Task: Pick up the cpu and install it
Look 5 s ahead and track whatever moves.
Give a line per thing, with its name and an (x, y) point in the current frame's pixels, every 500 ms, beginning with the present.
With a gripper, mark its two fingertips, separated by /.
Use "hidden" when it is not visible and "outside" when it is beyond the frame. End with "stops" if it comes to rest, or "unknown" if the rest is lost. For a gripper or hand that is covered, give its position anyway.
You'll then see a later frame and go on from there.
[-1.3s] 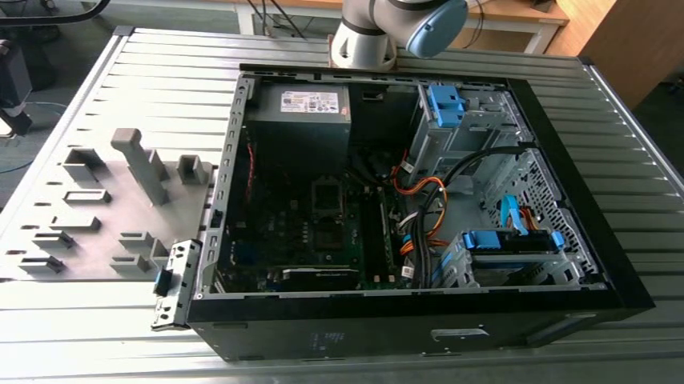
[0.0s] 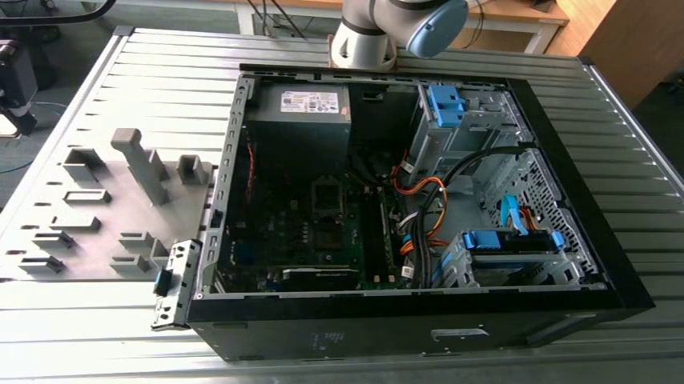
square silver CPU chip: (1, 127) (6, 127) (11, 127) (18, 128) (24, 128) (30, 128) (35, 128) stops
gripper: (33, 140)/outside (38, 140)/(1, 141) (44, 140)/(7, 141) (50, 140)/(14, 141) (57, 140)/(21, 141) (64, 140)/(28, 141) (69, 140)/(33, 141) stops

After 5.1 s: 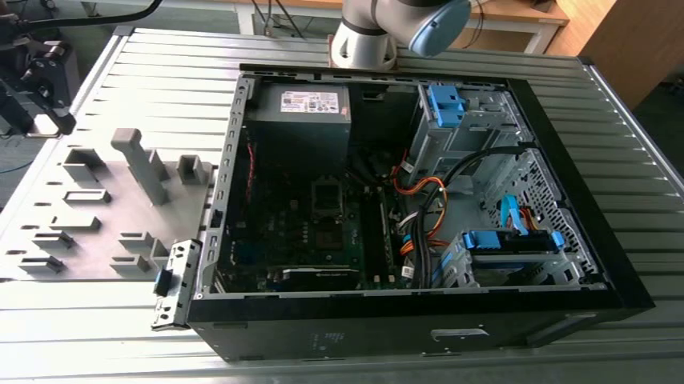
square silver CPU chip: (40, 127) (44, 127) (49, 127) (53, 127) (61, 128) (69, 128) (79, 128) (89, 128) (98, 129) (107, 129) (116, 129)
gripper: (72, 139)/(36, 140) (75, 139)/(39, 140) (79, 139)/(43, 140) (85, 139)/(49, 140) (92, 139)/(56, 140) (100, 139)/(65, 139) (110, 139)/(74, 139) (119, 139)/(84, 139) (128, 139)/(93, 139) (137, 139)/(102, 139) (146, 138)/(111, 139)

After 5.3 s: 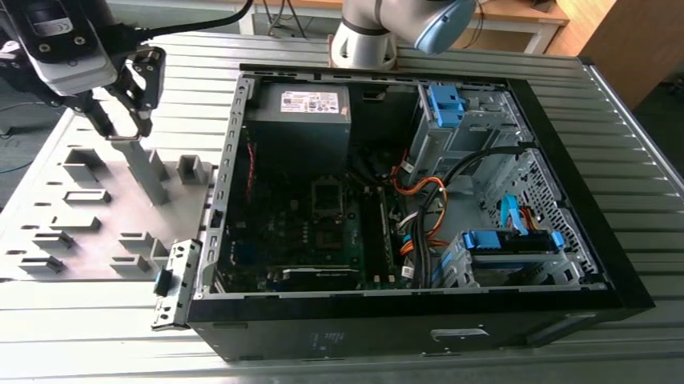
square silver CPU chip: (121, 129) (121, 129) (121, 128) (122, 128) (129, 128) (138, 128) (148, 128) (156, 128) (164, 129) (171, 129) (176, 129)
gripper: (149, 138)/(114, 139) (149, 138)/(114, 139) (148, 137)/(113, 138) (150, 137)/(115, 138) (156, 137)/(122, 138) (165, 137)/(130, 138) (174, 137)/(140, 138) (183, 137)/(149, 138) (191, 137)/(156, 138) (197, 137)/(163, 138) (201, 137)/(167, 138)

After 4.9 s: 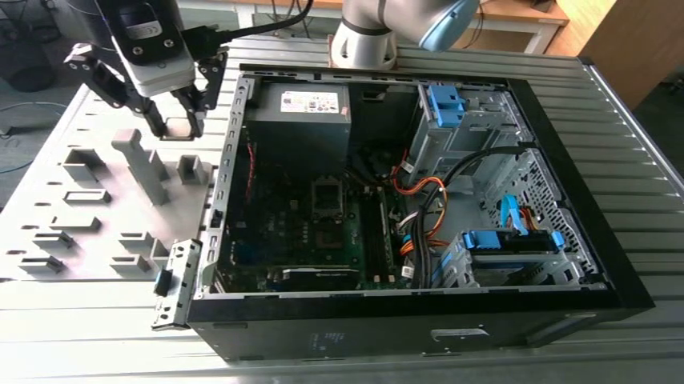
square silver CPU chip: (176, 129) (177, 129) (177, 128) (177, 127) (183, 127) (189, 128) (194, 128) (203, 128) (215, 129) (224, 129) (232, 130)
gripper: (201, 137)/(167, 138) (202, 137)/(168, 138) (202, 137)/(168, 138) (202, 135)/(168, 136) (204, 135)/(169, 136) (209, 135)/(175, 136) (217, 135)/(183, 136) (226, 135)/(192, 136) (236, 136)/(202, 136) (245, 136)/(212, 136) (254, 136)/(221, 136)

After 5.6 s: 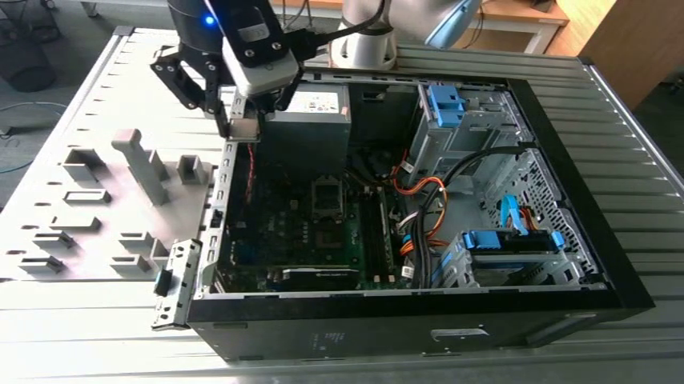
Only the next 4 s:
square silver CPU chip: (243, 130) (252, 130) (261, 130) (270, 131) (280, 131) (291, 132) (301, 132) (308, 132) (317, 132)
gripper: (265, 136)/(232, 136) (274, 136)/(240, 136) (282, 136)/(249, 136) (291, 136)/(258, 136) (301, 136)/(268, 136) (310, 136)/(278, 136) (319, 136)/(286, 136) (328, 136)/(296, 136) (337, 136)/(305, 136)

